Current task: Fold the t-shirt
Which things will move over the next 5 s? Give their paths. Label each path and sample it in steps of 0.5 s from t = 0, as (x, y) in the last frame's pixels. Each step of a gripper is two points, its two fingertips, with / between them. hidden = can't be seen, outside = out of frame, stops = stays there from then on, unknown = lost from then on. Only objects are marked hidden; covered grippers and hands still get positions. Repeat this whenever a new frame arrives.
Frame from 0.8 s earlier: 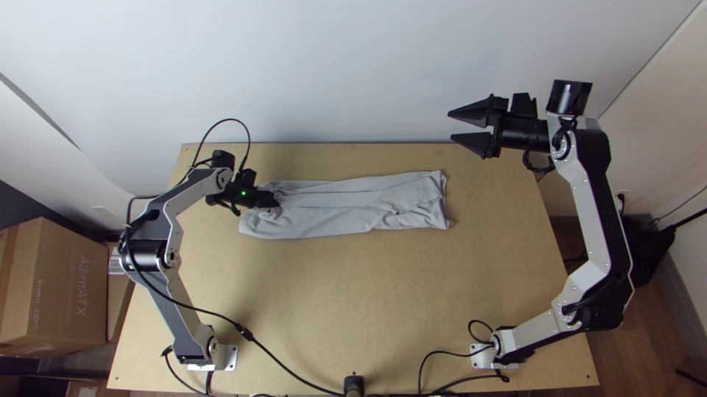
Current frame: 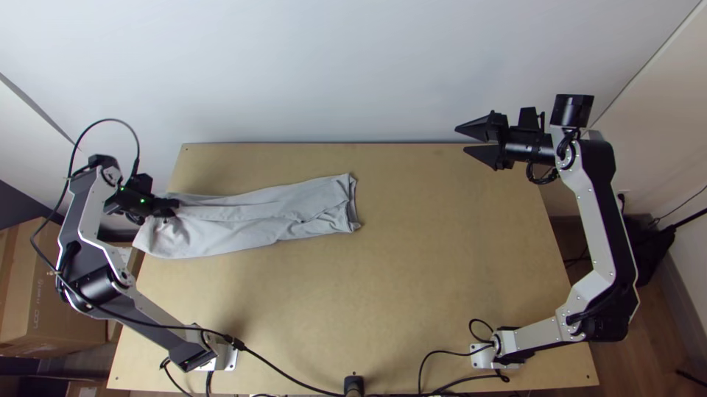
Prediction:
light grey t-shirt: (252, 217) (271, 211) (299, 210) (309, 206) (312, 206) (313, 208) (314, 208) (314, 208) (316, 208) (362, 193) (455, 179)
robot's left gripper: (161, 213)/(188, 211) (209, 176)/(240, 190) (266, 166)/(291, 187) (305, 172)/(326, 195) (346, 169)/(367, 190) (344, 146)/(375, 164) (244, 136)/(281, 140) (186, 189)/(221, 185) (161, 214)/(195, 207) (168, 216)/(200, 209) (172, 209)/(203, 203)
robot's right gripper: (453, 125)/(463, 148) (462, 139)/(478, 155) (471, 160)/(487, 176) (469, 179)/(487, 191) (461, 205)/(479, 215) (428, 212)/(449, 217) (373, 201)/(394, 205) (343, 190)/(364, 192) (331, 195)/(352, 197) (383, 179)/(403, 186) (480, 173)/(497, 187)

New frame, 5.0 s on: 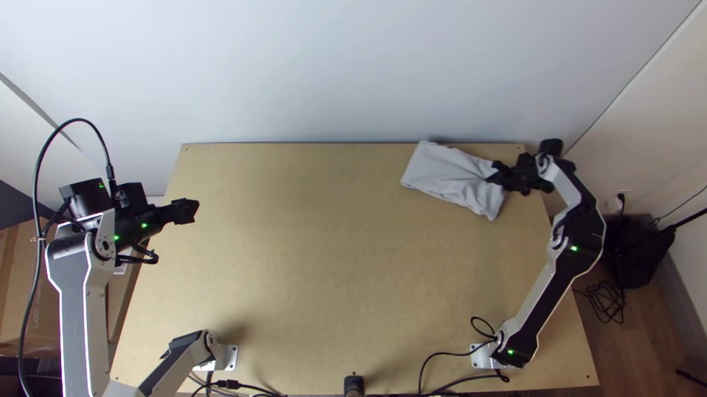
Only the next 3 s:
light grey t-shirt: (455, 179) (484, 182) stops
robot's left gripper: (172, 209)/(203, 203) (177, 203)/(208, 198) (174, 186)/(204, 181) (136, 167)/(177, 164) (116, 209)/(166, 209) (144, 225)/(188, 226) (177, 236)/(213, 236)
robot's right gripper: (480, 173)/(497, 187) (529, 178)/(546, 193) (601, 135)/(634, 146) (605, 113)/(662, 118) (579, 186)/(625, 196) (557, 224)/(604, 230) (508, 229)/(546, 232)

